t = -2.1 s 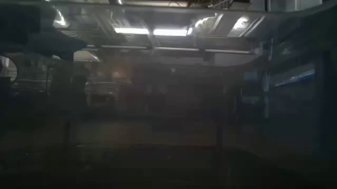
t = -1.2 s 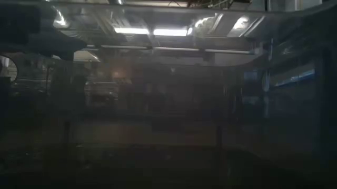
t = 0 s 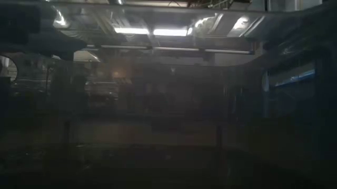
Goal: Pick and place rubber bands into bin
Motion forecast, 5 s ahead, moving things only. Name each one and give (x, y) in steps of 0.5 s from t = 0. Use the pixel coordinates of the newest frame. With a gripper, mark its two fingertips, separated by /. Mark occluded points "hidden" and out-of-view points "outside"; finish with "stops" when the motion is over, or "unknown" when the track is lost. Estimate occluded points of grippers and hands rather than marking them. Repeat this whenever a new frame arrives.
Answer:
robot's right gripper: (264, 47)/(264, 47) (264, 47)/(264, 47) (264, 46)/(264, 46) (264, 45)/(264, 45) (250, 24)/(250, 24) (190, 27)/(190, 27) (165, 69)/(164, 70) (167, 110)/(165, 109) (164, 124)/(162, 123) (164, 124)/(163, 124) (161, 84)/(161, 84)

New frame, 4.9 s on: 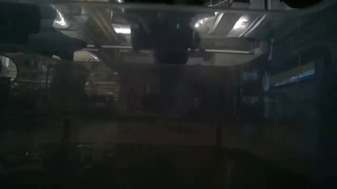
dark rectangular box: hidden hidden hidden hidden hidden (168, 92) (157, 144) (153, 162) stops
robot's right gripper: (161, 97)/(161, 97) (173, 21)/(173, 21) outside outside outside (174, 99)/(174, 99) (171, 118)/(162, 119) (182, 94)/(169, 100) outside (188, 23)/(188, 23) (242, 43)/(242, 44)

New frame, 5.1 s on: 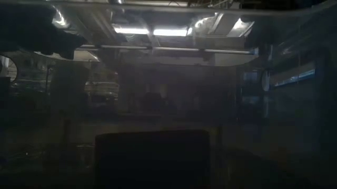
robot's left gripper: (86, 40)/(86, 40) (90, 30)/(90, 29) (111, 34)/(111, 34) (87, 59)/(87, 59) (46, 77)/(53, 78) (32, 97)/(44, 100) (25, 120)/(37, 122) (24, 127)/(30, 128) (43, 120)/(43, 120) (56, 113)/(56, 113) (56, 114)/(55, 114)
robot's right gripper: (246, 48)/(246, 49) (241, 61)/(241, 61) (243, 70)/(243, 70) (246, 62)/(246, 63) stops

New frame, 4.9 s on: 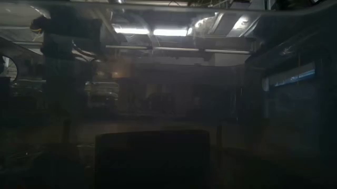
robot's left gripper: (57, 114)/(56, 114) (55, 115)/(51, 116) (41, 124)/(45, 126) (46, 119)/(55, 120) (47, 120)/(57, 120) (52, 128)/(53, 128) (76, 102)/(76, 102) (98, 59)/(98, 59) (113, 42)/(113, 42) outside outside
robot's right gripper: (246, 63)/(246, 63) (235, 55)/(235, 56) (235, 54)/(235, 55) (235, 54)/(235, 55) (237, 52)/(237, 52) (241, 49)/(240, 49) (242, 47)/(242, 48) (242, 48)/(241, 49) (242, 48)/(241, 49) (242, 48)/(242, 49) (246, 56)/(245, 57)

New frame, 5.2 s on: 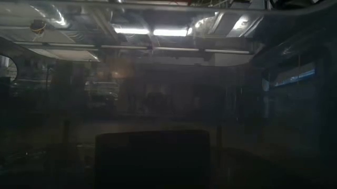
red rubber band: (171, 1) (176, 94) (166, 124) (171, 138) stops
robot's left gripper: outside outside (140, 91)/(142, 88) (129, 25)/(129, 18) (158, 43)/(158, 43) (158, 56)/(158, 56) (121, 57)/(121, 57) (104, 45)/(104, 45) (102, 44)/(102, 44) (101, 44)/(101, 44) (100, 46)/(100, 46)
robot's right gripper: (250, 64)/(250, 65) (250, 63)/(250, 64) (250, 63)/(250, 64) (251, 63)/(250, 64) (246, 55)/(245, 55) (229, 36)/(228, 36) (197, 32)/(197, 32) (156, 61)/(156, 61) (150, 89)/(156, 91) (152, 108)/(159, 110) (159, 118)/(165, 119)

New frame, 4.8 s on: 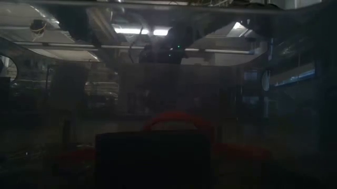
robot's right gripper: (155, 116)/(162, 116) (161, 119)/(167, 119) (170, 120)/(170, 120) (173, 113)/(173, 113) (156, 116)/(159, 116) (162, 123)/(164, 123) (164, 104)/(164, 104) (166, 102)/(166, 102) (158, 100)/(158, 100) (145, 89)/(145, 89) (157, 61)/(157, 61)

